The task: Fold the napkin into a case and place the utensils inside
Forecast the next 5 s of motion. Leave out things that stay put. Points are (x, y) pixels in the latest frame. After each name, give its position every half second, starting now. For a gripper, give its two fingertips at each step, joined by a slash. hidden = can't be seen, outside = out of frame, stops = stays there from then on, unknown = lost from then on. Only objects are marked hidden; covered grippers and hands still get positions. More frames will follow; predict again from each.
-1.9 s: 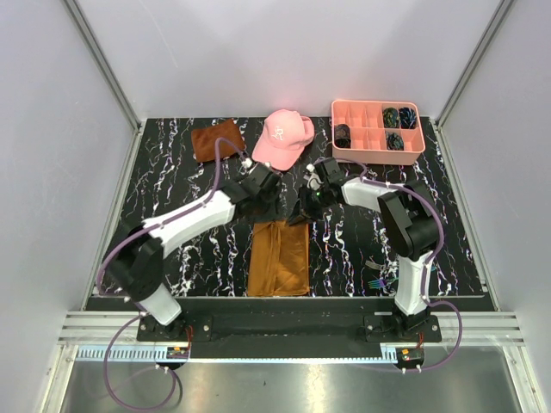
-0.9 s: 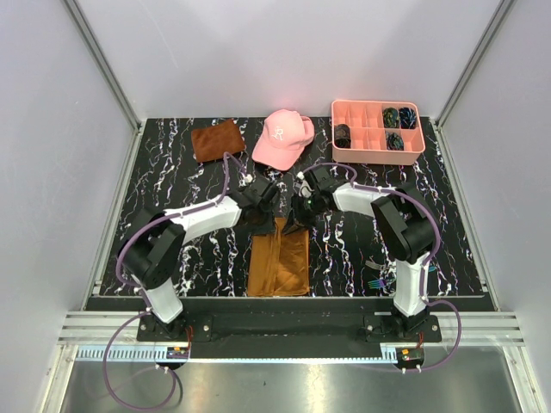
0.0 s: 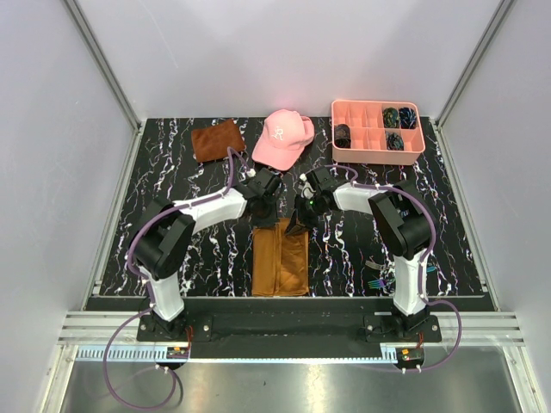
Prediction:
robot's left gripper: (274, 227)/(274, 227) (275, 229)/(275, 229) (269, 227)/(277, 225) (257, 230)/(258, 230) (254, 245)/(254, 245) (254, 247)/(254, 247) (262, 247)/(262, 247) (260, 262)/(260, 262) (257, 282)/(257, 282) (255, 290)/(257, 290) (268, 252)/(284, 251)
robot's right gripper: (287, 234)/(287, 234) (286, 234)/(287, 234) (286, 234)/(287, 234) (283, 230)/(288, 232) (269, 220)/(281, 223) (276, 223)/(281, 224) (279, 222)/(279, 222) (280, 222)/(280, 222) (280, 222)/(280, 222) (278, 223)/(278, 223) (281, 203)/(304, 210)

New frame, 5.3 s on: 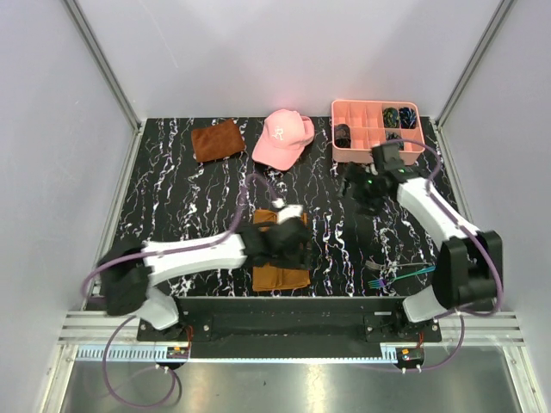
orange napkin: (281, 250) (281, 250) (281, 251) (282, 254) (283, 256) (287, 257) (291, 258) (294, 259) stops
robot's left gripper: (291, 262)/(310, 263) (298, 276)/(310, 278) (302, 280)/(302, 280) (302, 276)/(302, 276) (305, 278)/(305, 278) (305, 281)/(305, 281) (314, 279)/(314, 279) (318, 281)/(318, 281) (318, 281)/(318, 281) (296, 250)/(300, 250) (276, 241)/(276, 241)
robot's right gripper: (332, 200)/(356, 212) (346, 230)/(368, 246) (336, 229)/(355, 244) (309, 234)/(325, 246) (302, 230)/(313, 239) (307, 224)/(308, 224) (311, 225)/(311, 225) (311, 224)/(316, 227) (309, 233)/(313, 235) stops

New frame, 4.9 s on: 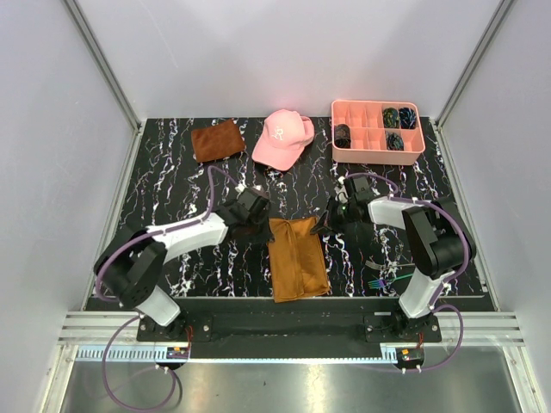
robot's left gripper: (273, 239)/(274, 239) (283, 239)/(283, 239) (287, 237)/(287, 237) (288, 238)/(288, 238) (277, 236)/(279, 235) (279, 243)/(279, 243) (283, 242)/(283, 242) (273, 244)/(278, 243) (275, 248)/(288, 246) (274, 242)/(291, 240) (279, 249)/(285, 248)
robot's right gripper: (312, 233)/(312, 233) (305, 232)/(305, 232) (297, 234)/(297, 234) (290, 233)/(290, 233) (292, 237)/(292, 237) (292, 235)/(292, 235) (285, 234)/(285, 234) (285, 229)/(292, 234) (282, 227)/(290, 232) (281, 231)/(289, 236) (280, 231)/(288, 236)

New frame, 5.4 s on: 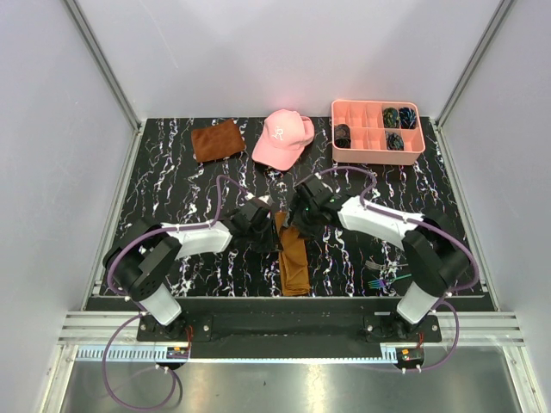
robot's left gripper: (279, 249)/(282, 248) (279, 249)/(282, 249) (279, 249)/(282, 249) (274, 248)/(282, 247) (277, 219)/(278, 219) (278, 225)/(283, 226) (281, 221)/(288, 223) (283, 221)/(283, 221) (285, 218)/(285, 218) (281, 224)/(281, 224) (278, 223)/(278, 223)
robot's right gripper: (282, 228)/(299, 236) (286, 223)/(305, 231) (282, 217)/(295, 222) (290, 223)/(290, 223) (292, 224)/(292, 224) (293, 224)/(293, 224) (292, 224)/(292, 224) (291, 224)/(291, 224) (285, 227)/(285, 227) (279, 229)/(279, 229) (280, 226)/(288, 232)

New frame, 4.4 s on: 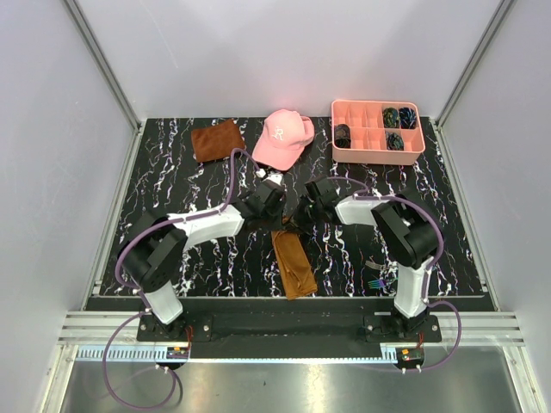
robot's right gripper: (281, 230)/(281, 230) (279, 226)/(285, 231) (281, 225)/(290, 231) (282, 229)/(282, 229) (277, 226)/(280, 230) (280, 225)/(284, 229) (277, 233)/(277, 233) (276, 229)/(281, 234) (280, 230)/(280, 230) (279, 237)/(279, 237) (273, 238)/(273, 238)

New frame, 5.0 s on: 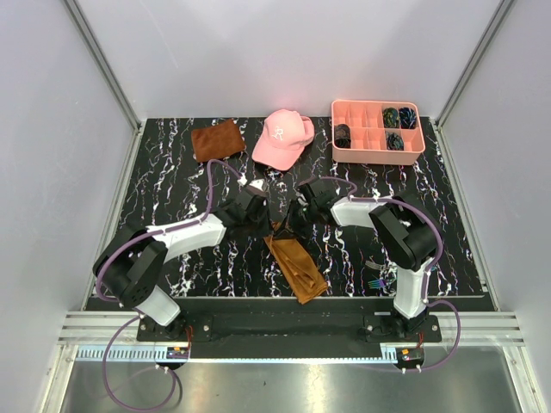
orange napkin: (295, 264) (292, 262) (292, 262) (293, 262) (293, 262) (293, 262) (291, 261) (289, 258) stops
robot's left gripper: (274, 231)/(274, 231) (271, 230)/(271, 230) (269, 231)/(269, 231) (270, 232)/(270, 232) (270, 231)/(270, 231) (270, 231)/(270, 231) (269, 229)/(269, 229) (266, 224)/(266, 224) (267, 223)/(269, 223) (260, 223)/(272, 221) (252, 254)/(258, 252)
robot's right gripper: (273, 238)/(273, 238) (269, 234)/(270, 235) (273, 225)/(274, 226) (272, 223)/(273, 224) (280, 226)/(280, 226) (276, 235)/(276, 235) (269, 233)/(269, 233) (263, 231)/(264, 232) (279, 225)/(284, 229) (299, 244)/(305, 246) (296, 257)/(305, 258)

